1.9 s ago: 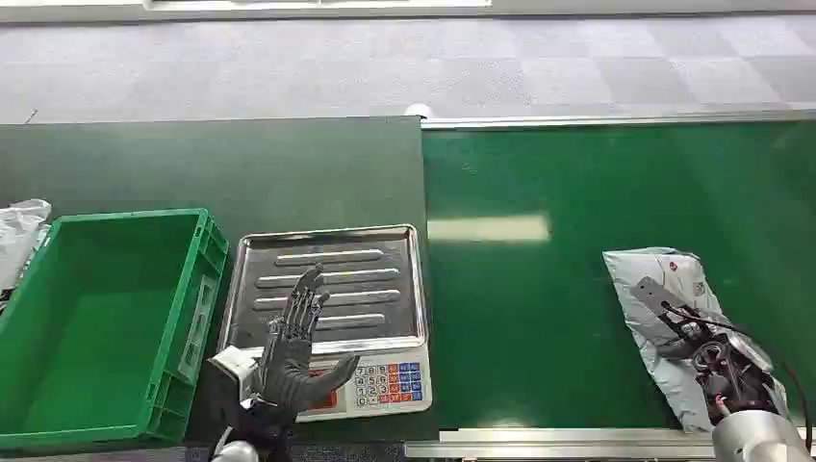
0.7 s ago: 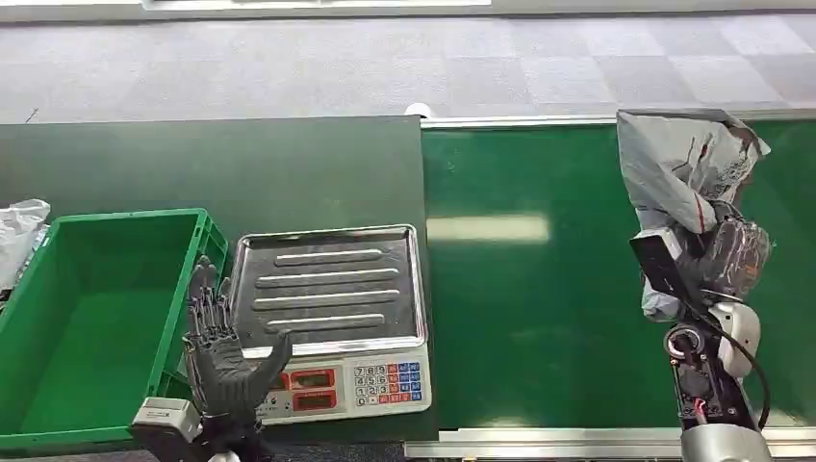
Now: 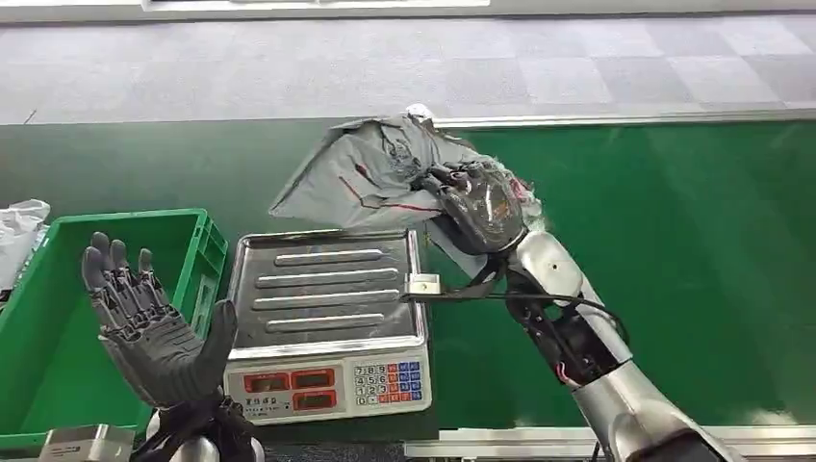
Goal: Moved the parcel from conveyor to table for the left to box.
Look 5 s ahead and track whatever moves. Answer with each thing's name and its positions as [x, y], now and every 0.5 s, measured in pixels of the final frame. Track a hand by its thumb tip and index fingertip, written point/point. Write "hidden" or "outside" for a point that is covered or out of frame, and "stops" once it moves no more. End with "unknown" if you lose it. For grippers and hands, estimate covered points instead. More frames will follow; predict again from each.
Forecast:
gray plastic parcel with red print: [411, 188] [353, 241] [336, 288] [342, 279] stops
left robot hand: [226, 302]/[99, 235] [231, 301]/[108, 230] [265, 296]/[157, 215] [292, 290]/[194, 205] [303, 288]/[210, 203] [305, 288]/[212, 205] [303, 289]/[209, 210] [308, 303]/[222, 225] [316, 317]/[235, 238] [331, 329]/[259, 244] [348, 336]/[287, 249]
right robot hand: [431, 212]/[416, 181] [375, 250]/[354, 222] [341, 293]/[317, 271] [340, 294]/[307, 252] [344, 289]/[319, 227] [348, 262]/[357, 181] [352, 243]/[385, 151] [430, 239]/[487, 174] [490, 247]/[546, 202] [500, 281]/[546, 234] [493, 343]/[535, 283]

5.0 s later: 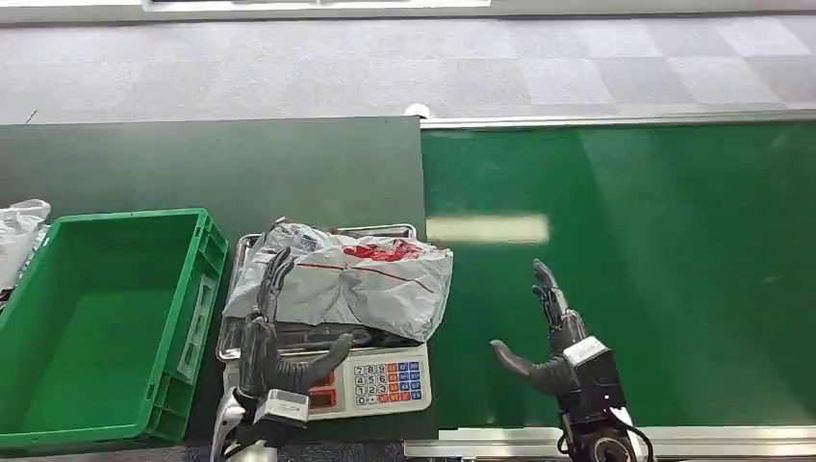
gray plastic parcel with red print: [347, 281] [347, 281] [347, 280] [348, 278] [349, 277] [347, 274] [351, 280] [351, 286] [366, 302] [338, 278] [240, 224]
left robot hand: [348, 336]/[287, 249] [351, 318]/[311, 236] [346, 310]/[321, 231] [336, 308]/[320, 232] [326, 306]/[319, 232] [326, 292]/[320, 228] [326, 285]/[324, 257] [325, 291]/[321, 267] [324, 302]/[330, 272] [270, 292]/[274, 258] [197, 269]/[174, 241]
right robot hand: [493, 343]/[535, 283] [513, 338]/[565, 278] [529, 337]/[588, 276] [542, 338]/[608, 277] [555, 339]/[627, 278] [549, 339]/[625, 274] [548, 332]/[621, 264] [550, 333]/[622, 265] [555, 333]/[625, 267] [566, 341]/[639, 277] [570, 345]/[645, 282]

